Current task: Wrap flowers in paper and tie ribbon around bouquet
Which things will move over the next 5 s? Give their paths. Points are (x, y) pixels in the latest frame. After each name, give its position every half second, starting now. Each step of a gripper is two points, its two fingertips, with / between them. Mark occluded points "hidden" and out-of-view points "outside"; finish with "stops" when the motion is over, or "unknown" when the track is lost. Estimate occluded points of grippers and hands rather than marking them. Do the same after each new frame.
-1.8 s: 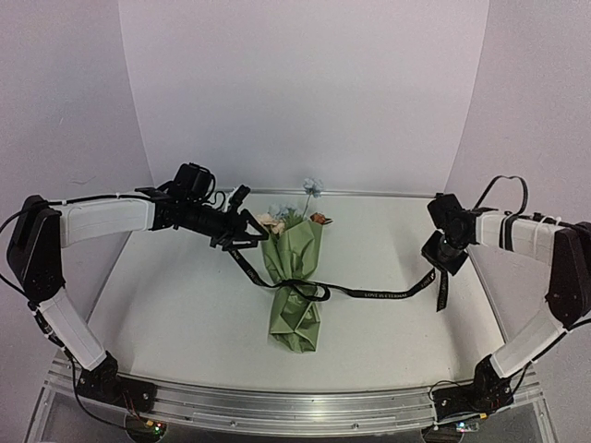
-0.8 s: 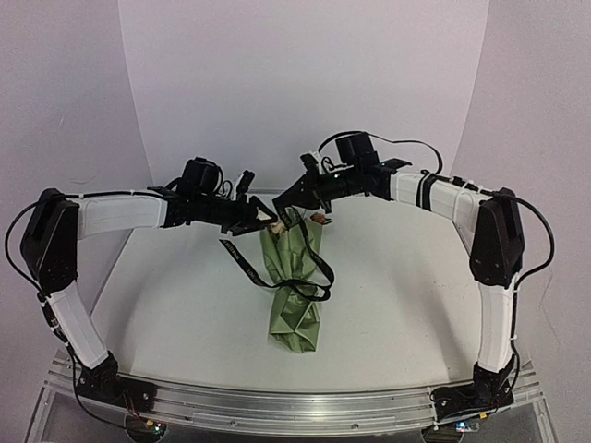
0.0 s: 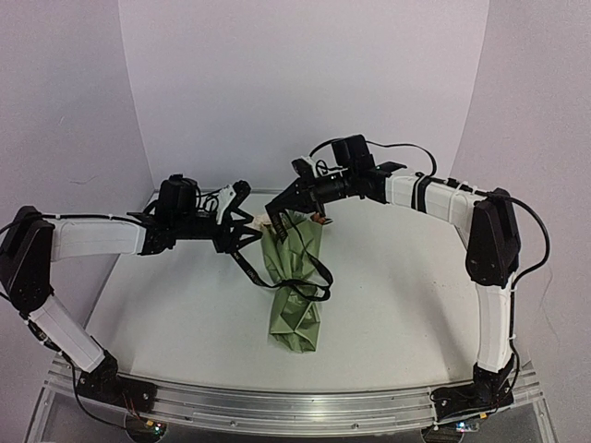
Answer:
black printed ribbon: (290, 275) (290, 274) (290, 273) (288, 270) (286, 267) (282, 265) (280, 265) (278, 269) (276, 273) (279, 275) (291, 274)
left gripper: (254, 218)/(262, 236) (261, 213)/(267, 231) (268, 209)/(271, 225) (274, 206)/(274, 214) (272, 204)/(270, 208) (261, 202)/(259, 206) (259, 210)/(257, 215) (263, 239)/(261, 244) (267, 268)/(264, 272) (286, 283)/(283, 287) (336, 274)/(334, 280)
right gripper: (265, 206)/(268, 210) (265, 207)/(268, 211) (267, 209)/(271, 214) (282, 219)/(293, 229) (306, 249)/(321, 259) (327, 287)/(341, 293) (321, 284)/(332, 290) (316, 266)/(324, 272) (311, 249)/(316, 254) (307, 238)/(311, 242) (306, 237)/(310, 241)

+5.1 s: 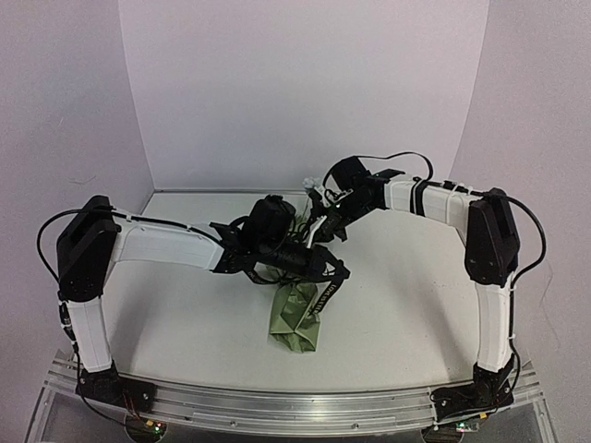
left gripper: (350, 272)/(347, 278) (362, 274)/(360, 279) (359, 270)/(356, 275) (346, 273)/(343, 277) (333, 274)/(331, 279) (319, 266)/(316, 272) (306, 259)/(302, 265) (294, 247)/(291, 253) (282, 236)/(280, 241) (279, 232)/(278, 238) (277, 229)/(275, 235)
right gripper: (306, 236)/(309, 241) (305, 237)/(308, 242) (306, 242)/(309, 246) (304, 242)/(308, 246) (303, 242)/(306, 247) (301, 243)/(305, 248) (299, 245)/(303, 249) (304, 248)/(309, 253) (309, 252)/(315, 256) (285, 279)/(293, 284) (278, 280)/(287, 286)

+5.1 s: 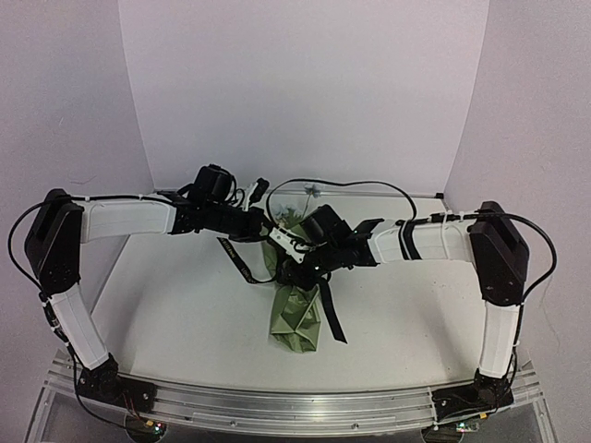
green paper-wrapped bouquet: (294, 275) (294, 275) (294, 275) (294, 275) (294, 275) (292, 277) (288, 281) (285, 285) (286, 289) stops
black printed ribbon: (288, 277) (288, 276) (288, 276) (288, 276) (289, 277) (291, 279) (294, 282) (298, 285) (298, 291) (298, 296) (298, 298)
left gripper: (276, 229)/(274, 234) (276, 226)/(274, 232) (278, 225)/(276, 231) (276, 226)/(274, 231) (273, 228)/(271, 232) (274, 239)/(272, 243) (278, 258)/(276, 263) (282, 277)/(279, 282) (281, 291)/(278, 296) (285, 300)/(281, 309) (288, 303)/(284, 315)
right gripper: (278, 280)/(286, 285) (278, 278)/(285, 284) (279, 278)/(286, 284) (285, 279)/(292, 286) (292, 282)/(300, 290) (301, 283)/(308, 292) (312, 285)/(319, 292) (324, 287)/(329, 292) (326, 287)/(330, 292) (312, 288)/(316, 293) (299, 289)/(302, 294)

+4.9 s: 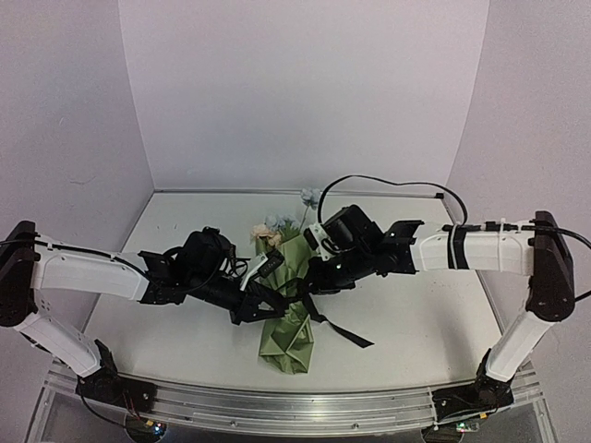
left gripper: (288, 303)/(284, 315) (288, 303)/(284, 315) (288, 303)/(284, 315) (290, 302)/(286, 312) (288, 297)/(287, 308) (283, 276)/(285, 285) (290, 280)/(286, 285) (290, 282)/(286, 287) (289, 278)/(286, 283) (290, 272)/(287, 276) (289, 271)/(286, 276)
right gripper: (300, 289)/(304, 293) (293, 291)/(296, 295) (288, 293)/(291, 298) (289, 296)/(293, 300) (291, 298)/(295, 303) (296, 295)/(300, 300) (306, 298)/(310, 303) (307, 299)/(311, 304) (302, 297)/(306, 301) (296, 294)/(300, 298) (287, 283)/(291, 288)

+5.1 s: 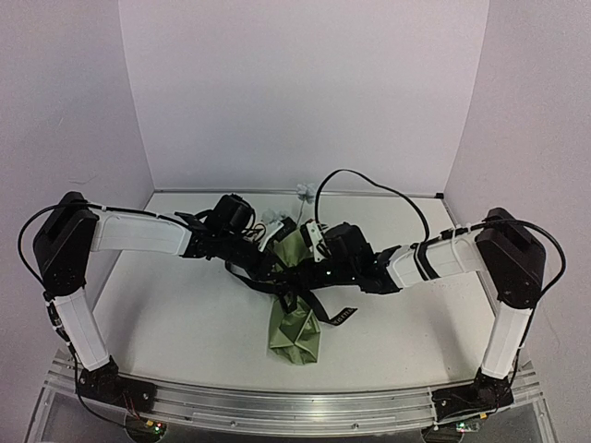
left gripper: (288, 271)/(285, 277) (294, 280)/(287, 289) (286, 271)/(275, 279) (278, 262)/(262, 270) (281, 268)/(266, 276) (284, 267)/(275, 273) stops
right gripper: (284, 279)/(288, 284) (282, 281)/(285, 286) (280, 277)/(284, 283) (278, 273)/(282, 279) (278, 273)/(282, 279) (278, 274)/(282, 280) (278, 274)/(282, 280) (281, 275)/(286, 284) (292, 276)/(301, 287) (309, 284)/(323, 293) (322, 293)/(338, 300)

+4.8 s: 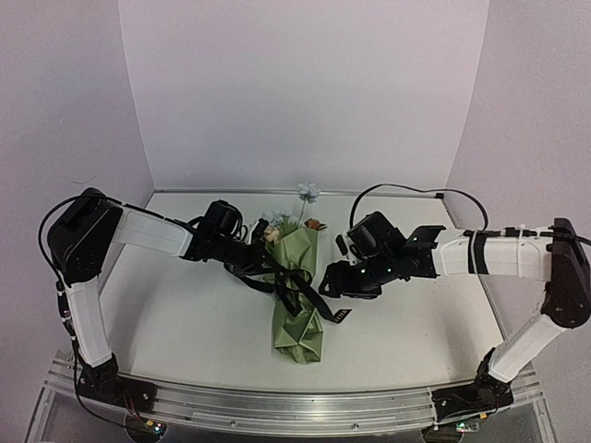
left gripper: (284, 269)/(280, 273) (280, 267)/(277, 270) (278, 269)/(275, 273) (277, 272)/(274, 275) (273, 272)/(270, 276) (271, 272)/(268, 276) (268, 273)/(265, 277) (263, 275)/(260, 280) (257, 277)/(254, 282) (246, 278)/(243, 282) (236, 278)/(233, 282)
right gripper: (319, 291)/(334, 297) (326, 296)/(342, 304) (307, 295)/(322, 308) (288, 295)/(303, 313) (295, 296)/(306, 310) (311, 297)/(318, 305) (321, 297)/(326, 303) (326, 297)/(331, 303) (330, 296)/(336, 303) (335, 295)/(342, 303) (336, 293)/(348, 306)

